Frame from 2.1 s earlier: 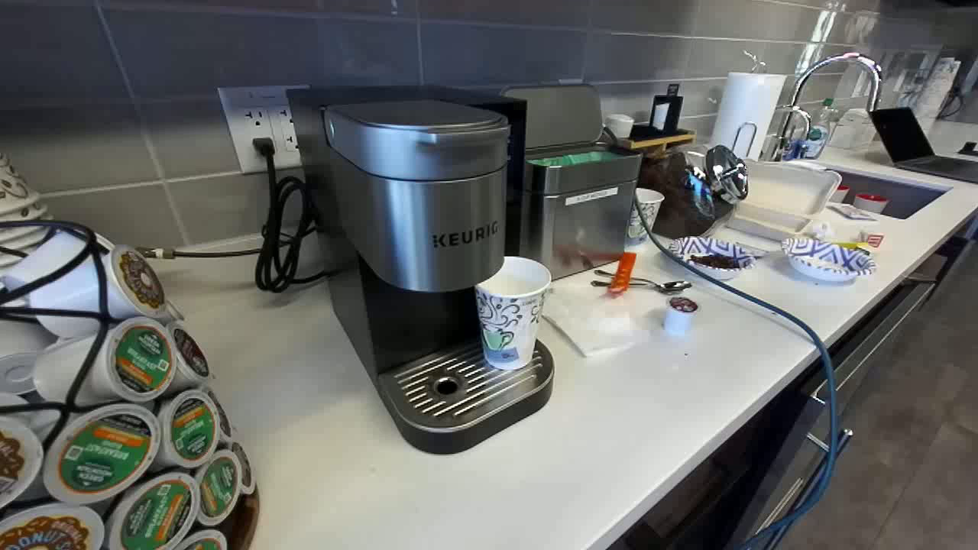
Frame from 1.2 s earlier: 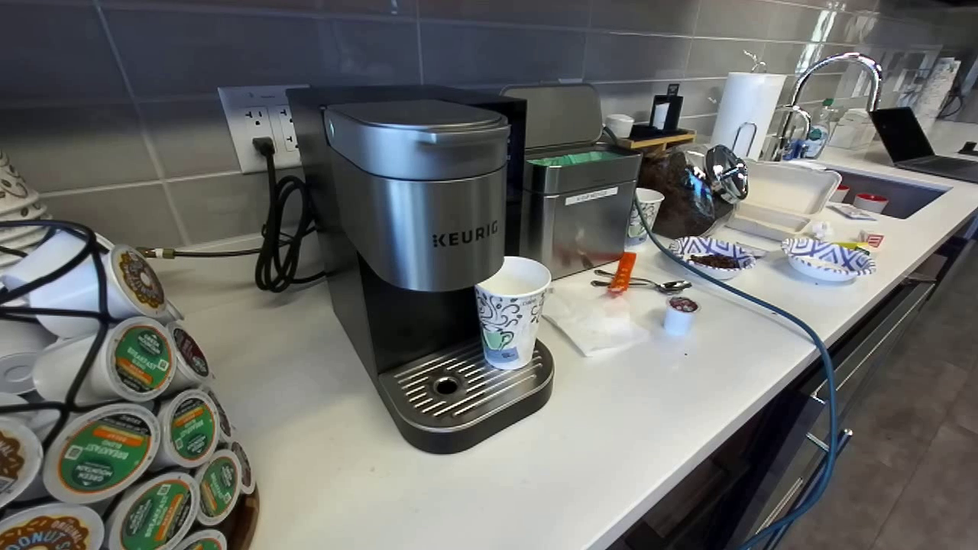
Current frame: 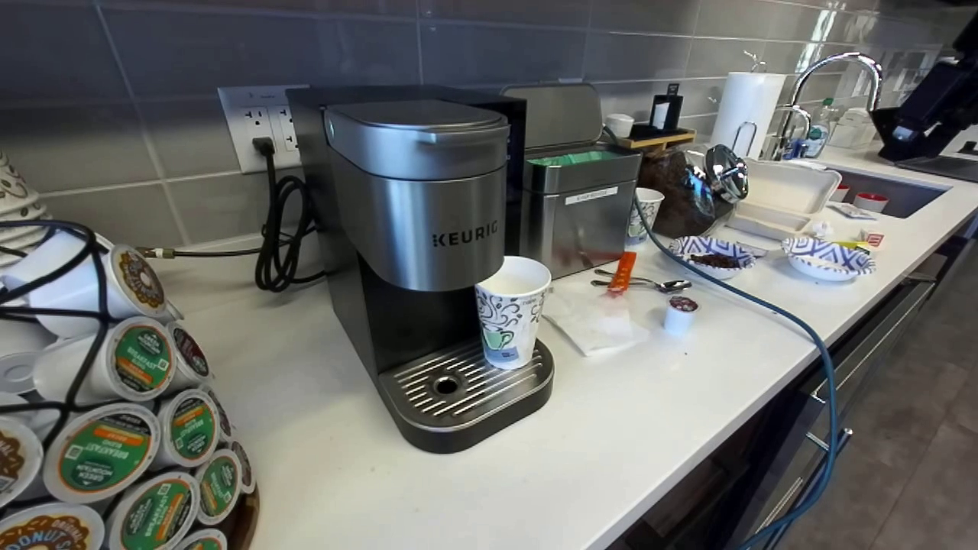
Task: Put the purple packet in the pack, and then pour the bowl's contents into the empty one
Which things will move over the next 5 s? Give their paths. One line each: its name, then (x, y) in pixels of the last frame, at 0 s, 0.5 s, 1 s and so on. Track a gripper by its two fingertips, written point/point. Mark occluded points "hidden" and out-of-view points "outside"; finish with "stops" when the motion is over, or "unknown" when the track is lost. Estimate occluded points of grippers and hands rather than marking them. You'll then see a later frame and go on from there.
gripper: (922, 156)/(889, 161) (871, 193)/(835, 173) (805, 212)/(772, 181) (783, 219)/(748, 190) (789, 233)/(746, 220) (793, 216)/(749, 217) (789, 216)/(745, 219) (772, 220)/(740, 232) (760, 235)/(737, 247) (755, 241)/(739, 251) (743, 246)/(739, 249)

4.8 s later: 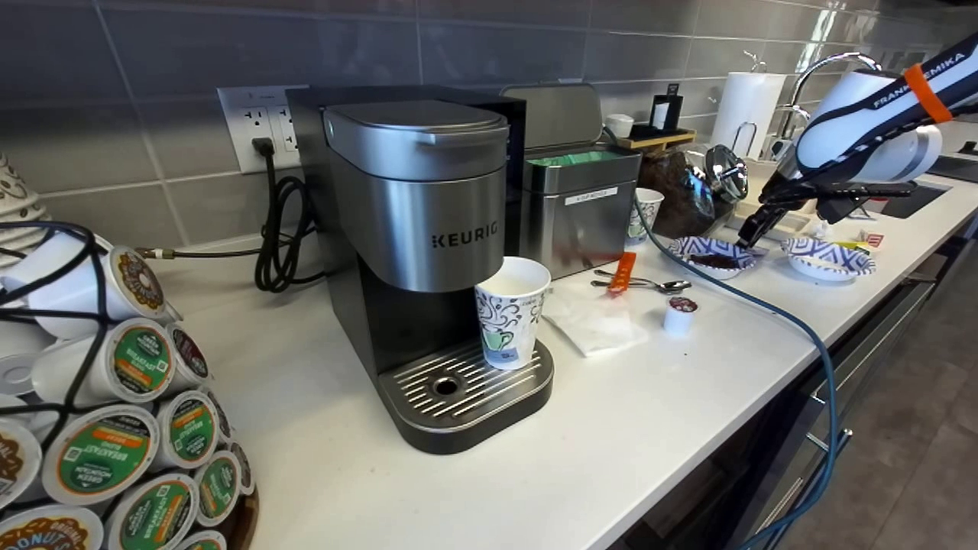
purple packet: (749, 249) (752, 248) (761, 215) (796, 202) (811, 183) (788, 180) (770, 195) (755, 220) stops
gripper: (747, 245)/(738, 251) (742, 247)/(741, 247) (751, 212)/(750, 213) (787, 191)/(786, 191) (801, 168)/(799, 168) (779, 167)/(777, 167) (762, 185)/(760, 185) (761, 205)/(751, 202) (782, 194)/(753, 183) (805, 175)/(770, 167) (803, 180)/(767, 172)

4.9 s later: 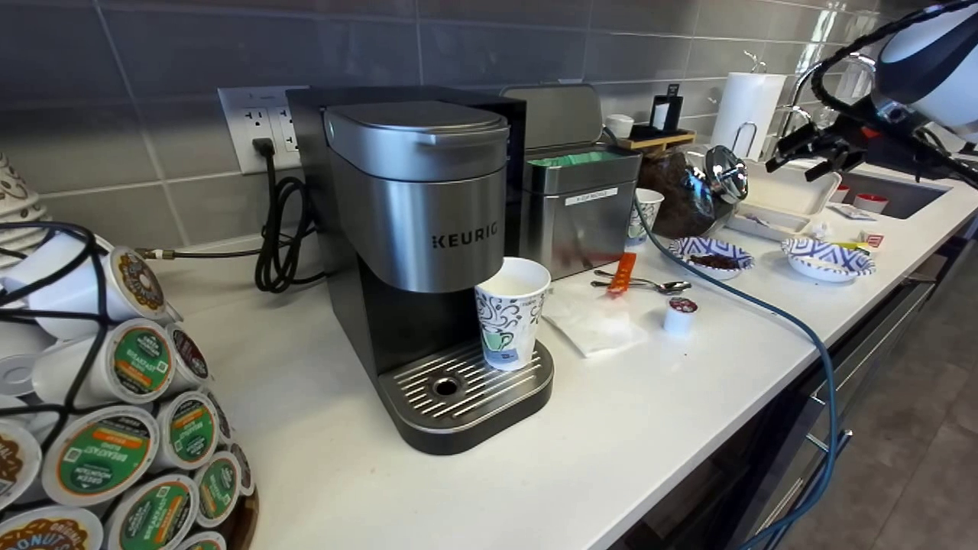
blue patterned paper bowl: (712, 257) (712, 257) (712, 257) (712, 257) (712, 257) (712, 257) (712, 256) (711, 256) (711, 255) (725, 252) (750, 247)
dark coffee beans: (714, 261) (714, 261) (714, 261) (714, 261) (714, 261) (714, 261) (713, 261) (713, 260) (712, 260) (726, 258) (750, 255)
gripper: (804, 176)/(768, 169) (812, 200)/(774, 191) (772, 223)/(742, 208) (782, 263)/(760, 249) (772, 253)/(753, 240) (764, 253)/(740, 240) (759, 263)/(735, 252) (753, 266)/(734, 257) (742, 262)/(739, 260) (754, 259)/(753, 258) (784, 247)/(783, 247)

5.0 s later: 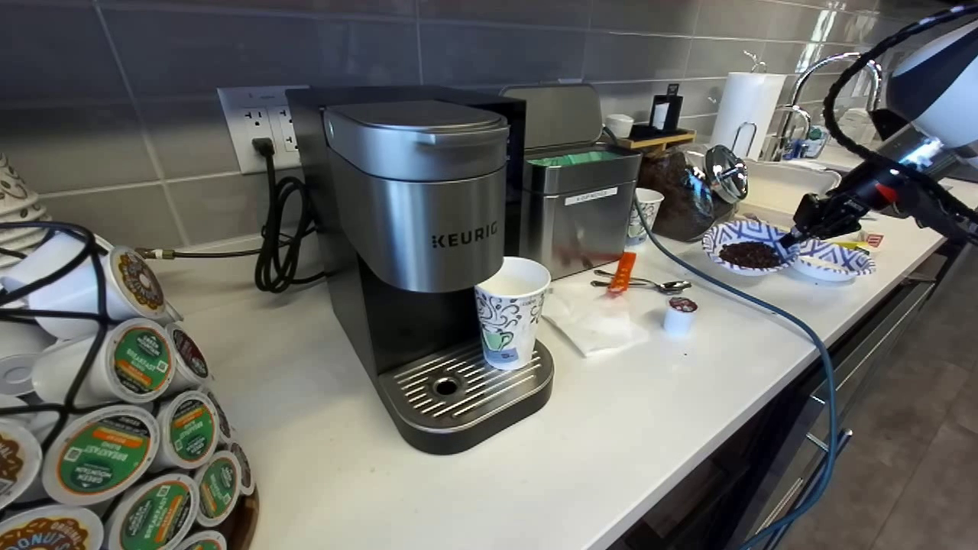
blue patterned paper bowl: (750, 247) (798, 244) (841, 240) (869, 236) (874, 231) (858, 219) (864, 233) (868, 243) (868, 237) (876, 222) (887, 204)
dark coffee beans: (750, 255) (798, 250) (840, 246) (868, 243) (873, 237) (857, 225) (866, 241) (870, 252) (867, 246) (874, 233) (883, 219)
gripper: (784, 247)/(783, 247) (812, 236)/(811, 235) (885, 251)/(884, 250) (899, 248)/(898, 247) (922, 240)/(921, 239) (900, 220)/(899, 220) (902, 232)/(901, 231) (917, 238)/(915, 238) (907, 229)/(905, 229) (921, 213)/(919, 213) (929, 192)/(927, 193)

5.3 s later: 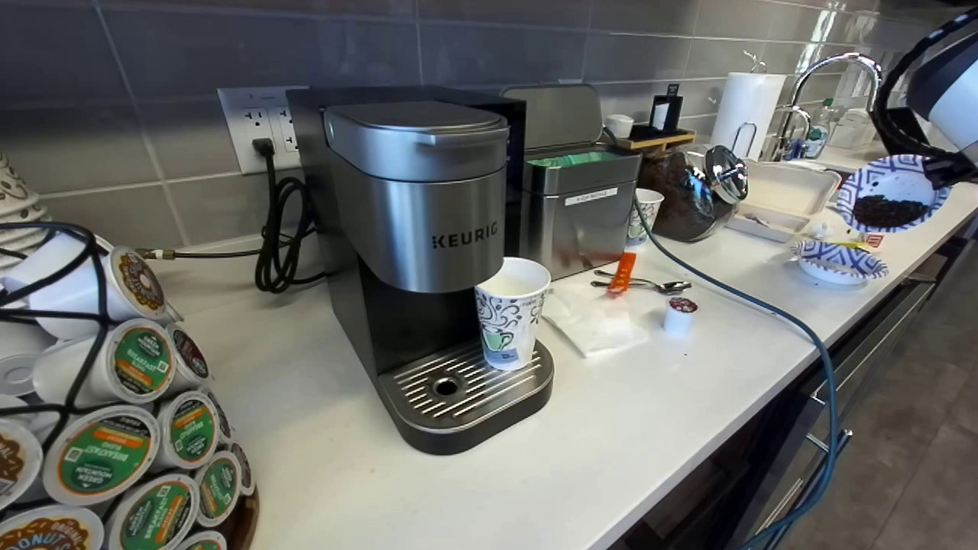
blue patterned paper bowl: (892, 194) (895, 193) (894, 195) (894, 196) (884, 199) (870, 204) (876, 205) (876, 197) (875, 189) (864, 189) (867, 185)
dark coffee beans: (888, 211) (890, 211) (889, 217) (887, 218) (877, 221) (864, 227) (867, 233) (855, 247) (840, 262) stops
gripper: (936, 183)/(934, 183) (940, 178)/(938, 178) (937, 180)/(935, 181) (937, 184)/(935, 184) (927, 184)/(925, 185) (910, 184)/(908, 185) (916, 184)/(914, 185) (914, 176)/(912, 177) (912, 159)/(910, 160) (907, 155)/(905, 156) (898, 167)/(896, 168)

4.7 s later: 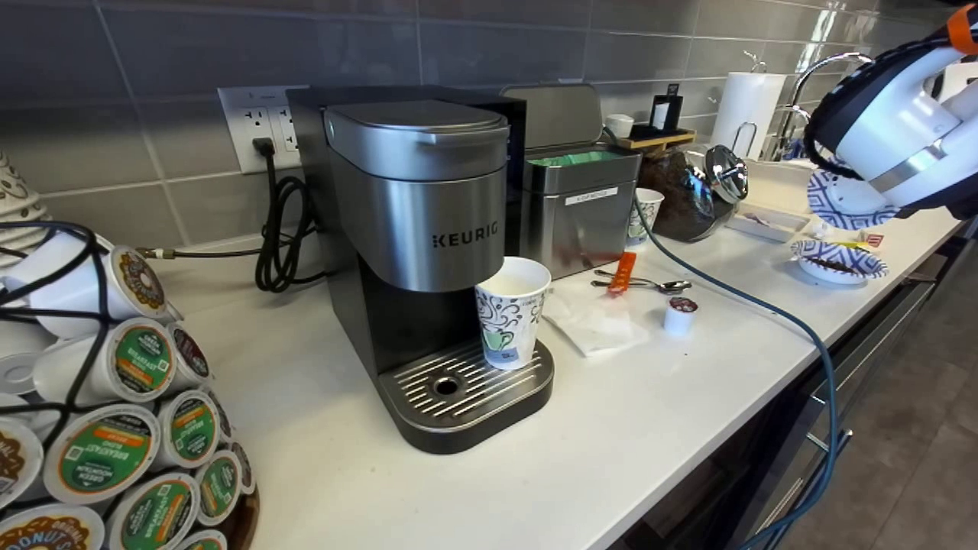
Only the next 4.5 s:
blue patterned paper bowl: (857, 191) (876, 180) (847, 146) (812, 130) (802, 194) (808, 206) (803, 220) (791, 238) (781, 249) (764, 251)
gripper: (892, 165)/(890, 166) (917, 163)/(915, 164) (909, 112)/(908, 112) (846, 126)/(845, 126) (825, 199)/(825, 199) (821, 216)/(821, 215) (827, 222)/(827, 222) (822, 237)/(822, 236) (814, 240)/(813, 239) (793, 243)/(793, 243)

